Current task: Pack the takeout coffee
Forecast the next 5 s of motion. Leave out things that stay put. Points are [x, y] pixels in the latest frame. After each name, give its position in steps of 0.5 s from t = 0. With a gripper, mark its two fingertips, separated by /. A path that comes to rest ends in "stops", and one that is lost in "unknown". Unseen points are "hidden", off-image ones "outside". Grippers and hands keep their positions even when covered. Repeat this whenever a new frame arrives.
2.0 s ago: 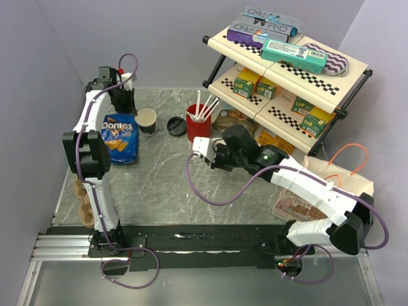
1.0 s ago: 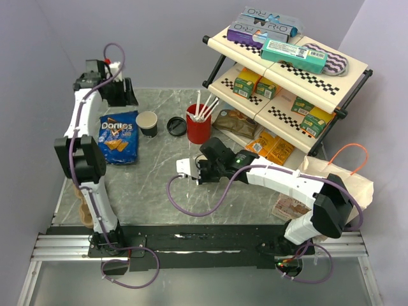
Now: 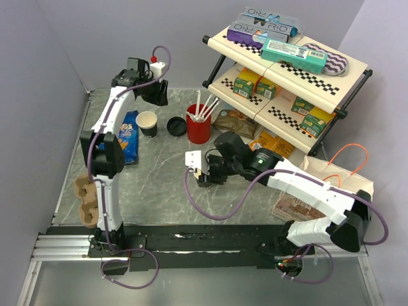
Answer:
black paper coffee cup: [148, 124] [148, 124] [147, 129] [145, 133] stops
robot's left gripper: [159, 100]/[167, 104] [169, 107]/[175, 110] [170, 125]/[176, 128] [172, 124]/[178, 128] [174, 131]/[179, 139] [175, 129]/[179, 138] [175, 127]/[181, 134] [165, 108]/[174, 111] [164, 119]/[172, 121] [167, 120]/[169, 121] [166, 118]/[166, 118]
robot's right gripper: [203, 180]/[203, 169] [208, 177]/[209, 167] [208, 177]/[209, 166] [209, 175]/[210, 165] stops

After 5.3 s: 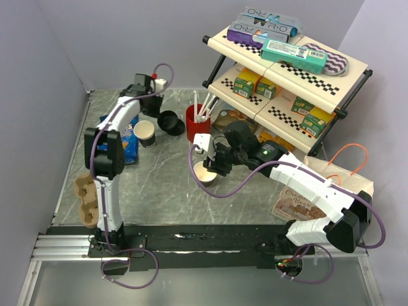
black plastic lid: [168, 120] [171, 119] [171, 132] [170, 143] [168, 142] [168, 142] [168, 142] [168, 141] stops
robot's left gripper: [160, 116]/[160, 116] [163, 115]/[163, 115] [166, 129]/[166, 129] [165, 134]/[167, 136] [166, 134]/[171, 138] [169, 145]/[174, 149] [172, 145]/[174, 147] [172, 146]/[175, 148] [173, 148]/[174, 150] [173, 147]/[173, 147] [173, 143]/[173, 144]

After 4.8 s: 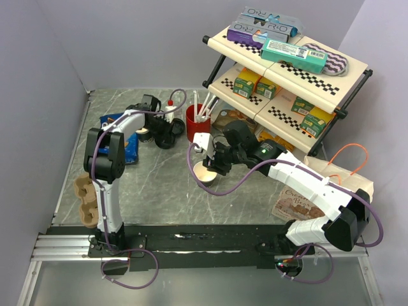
robot's left gripper: [172, 144]/[172, 144] [173, 145]/[173, 145] [173, 146]/[173, 146] [172, 143]/[172, 143] [168, 132]/[168, 132] [172, 138]/[176, 141] [173, 145]/[175, 147] [174, 145]/[176, 146] [171, 115]/[177, 117] [163, 122]/[171, 124] [166, 126]/[168, 126]

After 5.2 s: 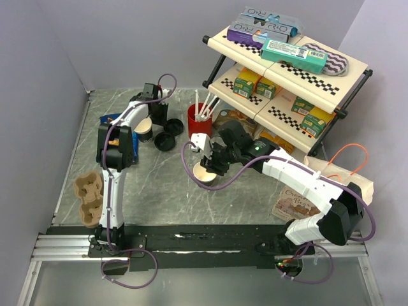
black plastic lid: [174, 127] [175, 124] [176, 140] [193, 148] [206, 157] [207, 161] [206, 165] [206, 168] [206, 171] [205, 173] [205, 167]
robot's left gripper: [167, 126]/[167, 126] [168, 121]/[168, 121] [157, 123]/[157, 123] [184, 138]/[184, 138] [203, 145]/[203, 145] [205, 152]/[205, 152] [202, 158]/[202, 158] [203, 160]/[203, 160] [202, 163]/[203, 164] [202, 167]/[202, 167] [200, 157]/[200, 157]
robot's right gripper: [207, 171]/[208, 161] [205, 165]/[207, 155] [209, 150]/[212, 140] [222, 156]/[227, 146] [234, 156]/[240, 149] [231, 159]/[237, 151] [225, 156]/[232, 150] [224, 155]/[230, 149] [222, 156]/[228, 150] [218, 165]/[223, 157] [218, 170]/[221, 161]

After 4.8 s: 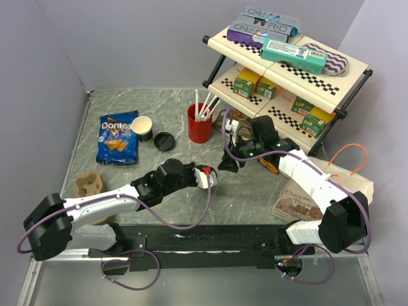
black plastic lid: [205, 172] [205, 161] [205, 163] [205, 164] [203, 165] [201, 160] [203, 164] [203, 169] stops
robot's left gripper: [202, 166]/[202, 166] [199, 154]/[199, 154] [199, 154]/[199, 154] [197, 149]/[202, 158] [179, 143]/[194, 160] [173, 148]/[189, 158] [183, 149]/[197, 158] [187, 149]/[200, 158] [189, 153]/[200, 162] [190, 154]/[201, 163] [191, 156]/[202, 164]
robot's right gripper: [218, 168]/[222, 159] [213, 165]/[217, 155] [211, 159]/[213, 154] [212, 156]/[212, 156] [210, 154]/[210, 154] [207, 153]/[207, 153] [211, 158]/[211, 158] [211, 163]/[211, 163] [210, 167]/[211, 165] [210, 171]/[211, 168] [210, 178]/[211, 173]

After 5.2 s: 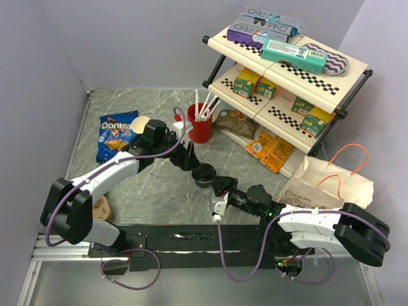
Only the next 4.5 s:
black paper coffee cup: [204, 176] [203, 175] [203, 175] [203, 175] [204, 173] [205, 171] [206, 169] stops
black plastic lid: [204, 172] [203, 173] [203, 173] [203, 173] [204, 171] [205, 168] [205, 166] [205, 165] stops
robot's left gripper: [192, 157]/[202, 166] [193, 159]/[202, 167] [193, 159]/[203, 167] [193, 163]/[203, 171] [197, 160]/[206, 169] stops
robot's right gripper: [210, 181]/[211, 176] [210, 183]/[211, 178] [210, 182]/[211, 177] [210, 181]/[212, 175] [211, 182]/[213, 176] [210, 173]/[216, 159] [213, 170]/[221, 160] [210, 172]/[218, 163] [209, 166]/[217, 159] [208, 162]/[215, 155]

